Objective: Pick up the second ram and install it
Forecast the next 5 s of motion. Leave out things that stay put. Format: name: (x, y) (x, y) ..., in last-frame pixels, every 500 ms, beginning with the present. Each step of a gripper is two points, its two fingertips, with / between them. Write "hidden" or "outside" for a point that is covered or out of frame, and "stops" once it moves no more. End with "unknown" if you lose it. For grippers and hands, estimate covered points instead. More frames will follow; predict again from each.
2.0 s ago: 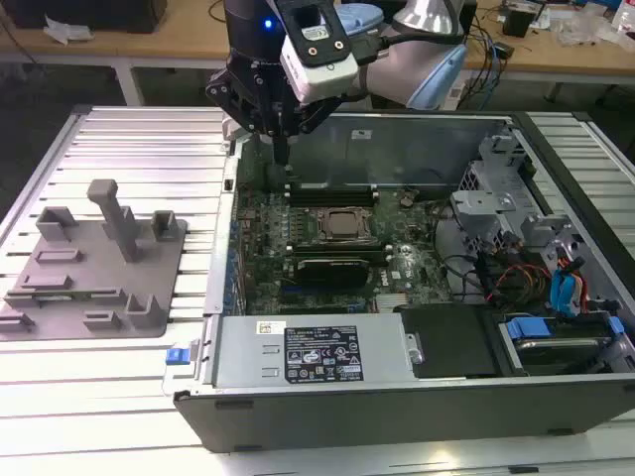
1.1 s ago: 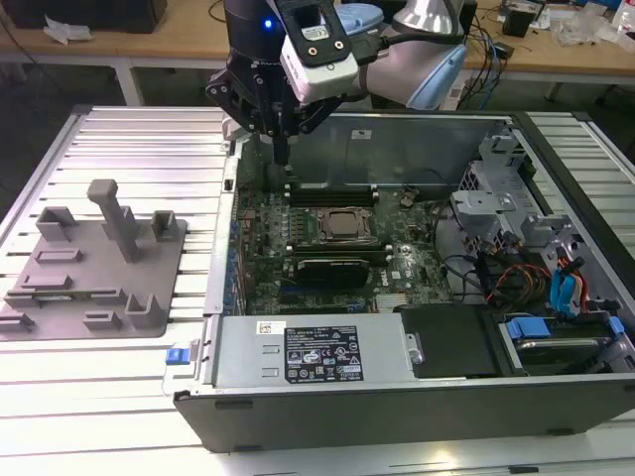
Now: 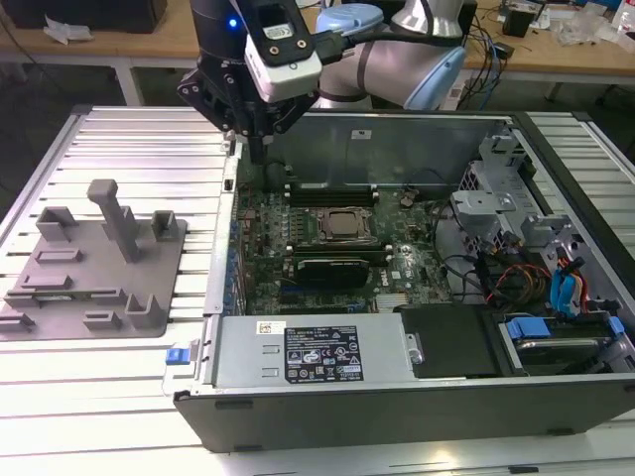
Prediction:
gripper: (251, 175)/(251, 175) (244, 175)/(244, 175) (234, 174)/(234, 174) (228, 174)/(228, 174) (218, 174)/(218, 174) (212, 174)/(212, 174) (205, 174)/(205, 174) (196, 174)/(196, 174) (186, 174)/(186, 174) (177, 174)/(177, 174) (167, 174)/(167, 174)

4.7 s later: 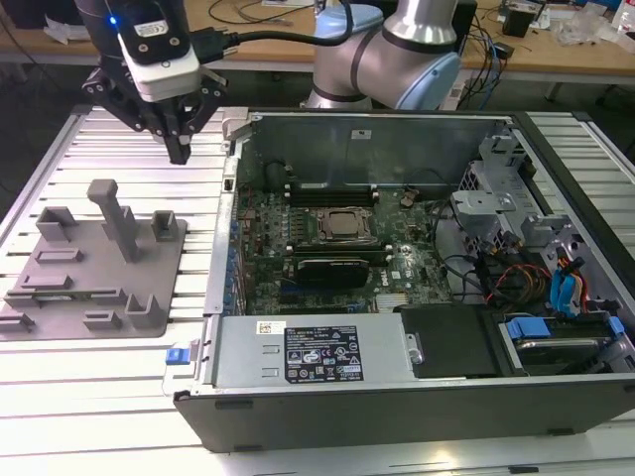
gripper: (172, 174)/(172, 174) (161, 174)/(161, 174) (148, 174)/(148, 174) (135, 174)/(135, 174) (125, 173)/(125, 173) (107, 174)/(107, 174) (92, 175)/(92, 175) (78, 177)/(78, 177) (72, 180)/(72, 180) (64, 182)/(64, 182) (52, 184)/(52, 184)

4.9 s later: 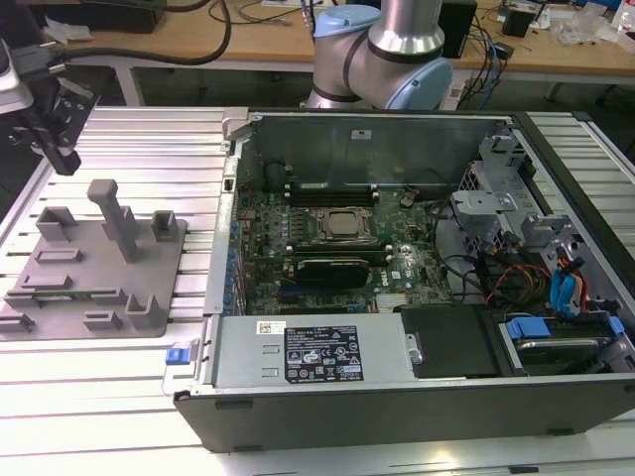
gripper: (55, 183)/(55, 183) (41, 185)/(41, 185) (31, 190)/(31, 190) (25, 197)/(25, 197) (18, 201)/(18, 201) (9, 204)/(9, 204) outside outside outside outside outside

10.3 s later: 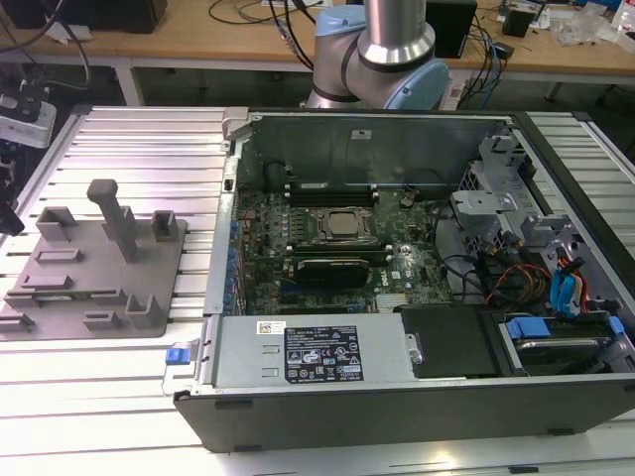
gripper: outside outside outside outside (7, 268)/(7, 268) (16, 277)/(16, 277) (20, 283)/(20, 283) (23, 287)/(23, 287) (26, 294)/(26, 294) (27, 299)/(27, 299) (28, 298)/(27, 299)

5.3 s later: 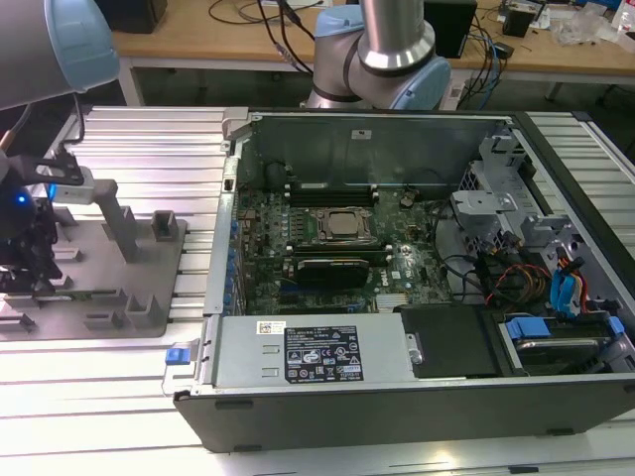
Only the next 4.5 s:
gripper: (32, 294)/(26, 307) (35, 298)/(29, 311) (35, 301)/(30, 313) (35, 303)/(30, 316) (36, 302)/(31, 315) (37, 302)/(32, 315) (35, 306)/(33, 311) (34, 309)/(34, 309) (34, 308)/(34, 308) (29, 303)/(29, 303)

